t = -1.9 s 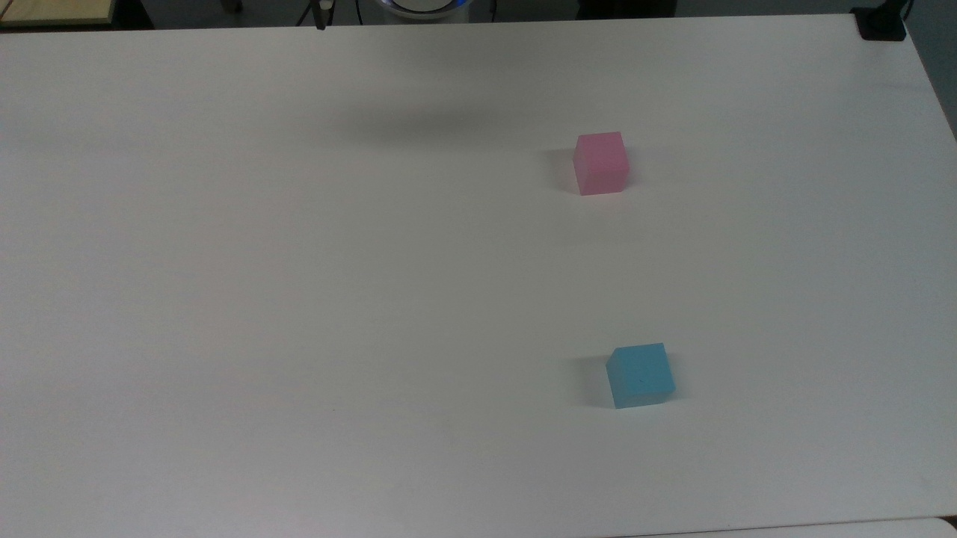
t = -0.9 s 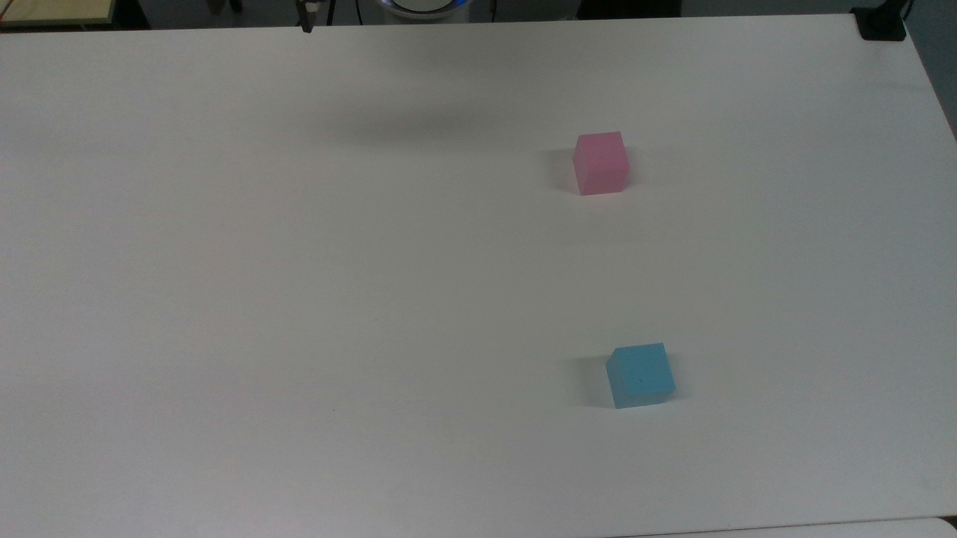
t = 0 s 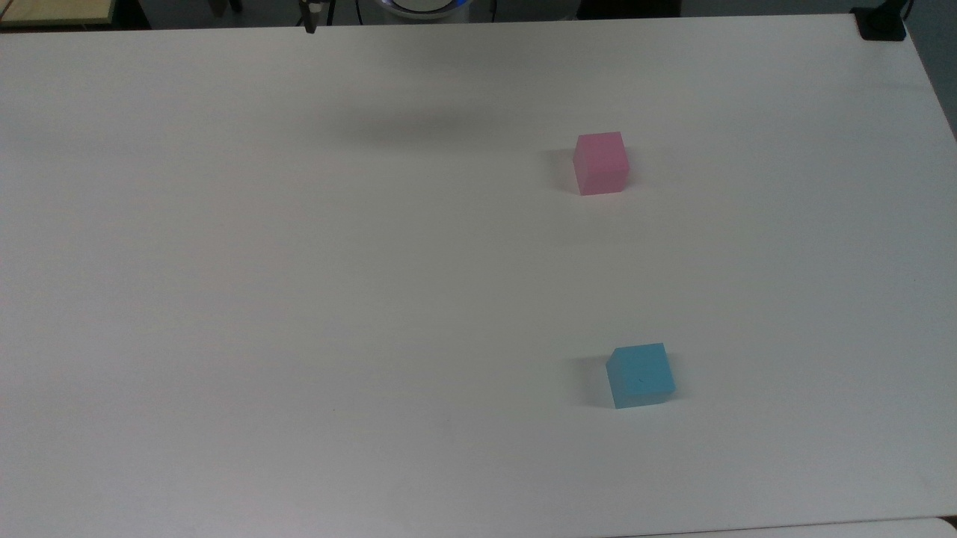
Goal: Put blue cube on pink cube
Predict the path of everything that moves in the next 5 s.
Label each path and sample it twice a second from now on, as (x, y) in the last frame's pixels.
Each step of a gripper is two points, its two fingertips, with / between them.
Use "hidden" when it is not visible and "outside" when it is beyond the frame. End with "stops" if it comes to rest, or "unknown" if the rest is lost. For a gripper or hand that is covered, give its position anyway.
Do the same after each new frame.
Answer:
gripper: (226, 12)/(310, 27) (234, 18)/(320, 31) (325, 44)/(411, 46) (472, 80)/(558, 78) (559, 171)/(647, 166) (566, 277)/(648, 273) (577, 327)/(649, 325) (613, 335)/(685, 333) (594, 364)/(664, 365) (610, 361)/(680, 361) (609, 362)/(678, 362)

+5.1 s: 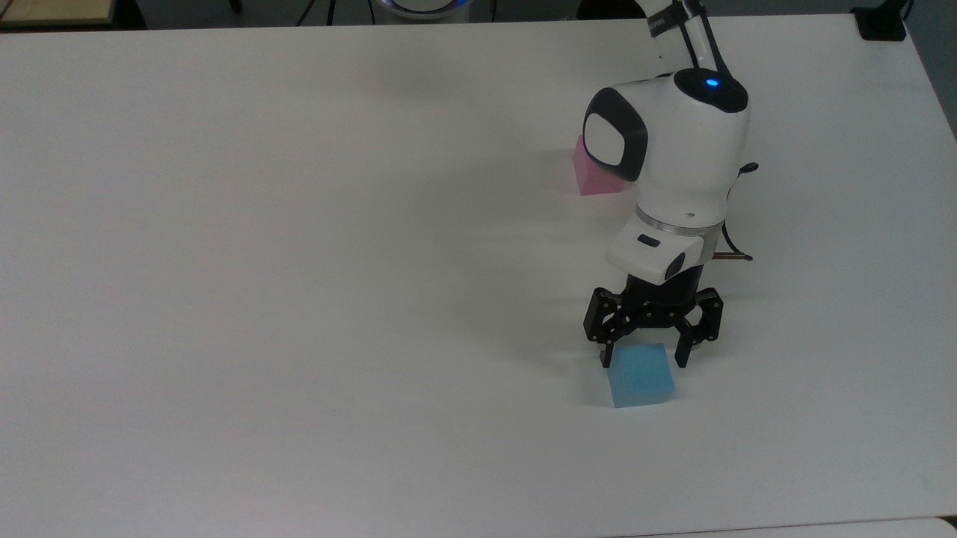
blue cube: (640, 375) (641, 375) (649, 377) (670, 334) (652, 254) (639, 169) (631, 114) (616, 116) (607, 126) stops
gripper: (609, 362)/(678, 362) (616, 367)/(669, 366) (628, 368)/(671, 368) (648, 328)/(698, 327) (626, 249)/(675, 248) (608, 147)/(655, 145) (613, 100)/(655, 99) (599, 103)/(639, 104) (587, 120)/(625, 123) (583, 120)/(630, 126) (580, 119)/(643, 128)

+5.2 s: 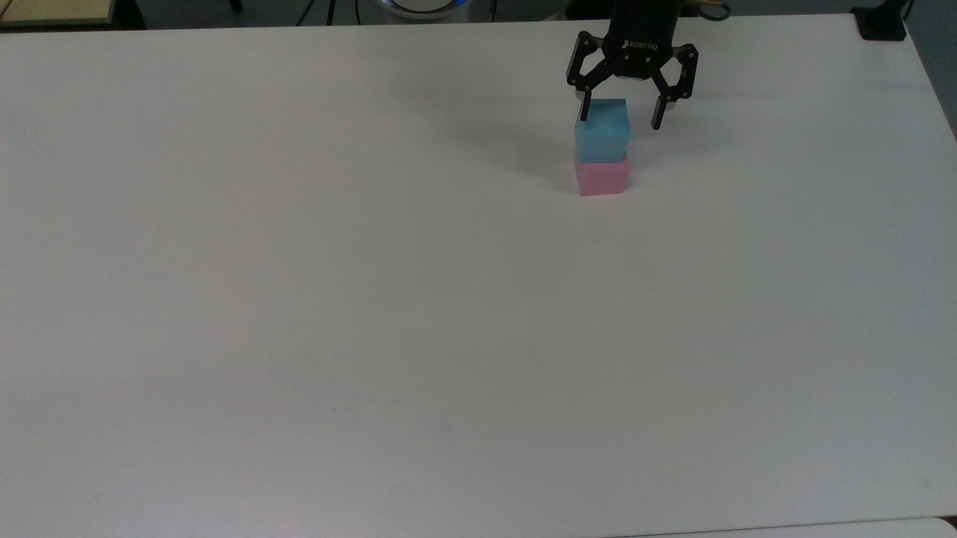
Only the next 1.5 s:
gripper: (587, 118)/(654, 126) (590, 82)/(669, 95) (490, 61)/(572, 69) (349, 49)/(436, 55)

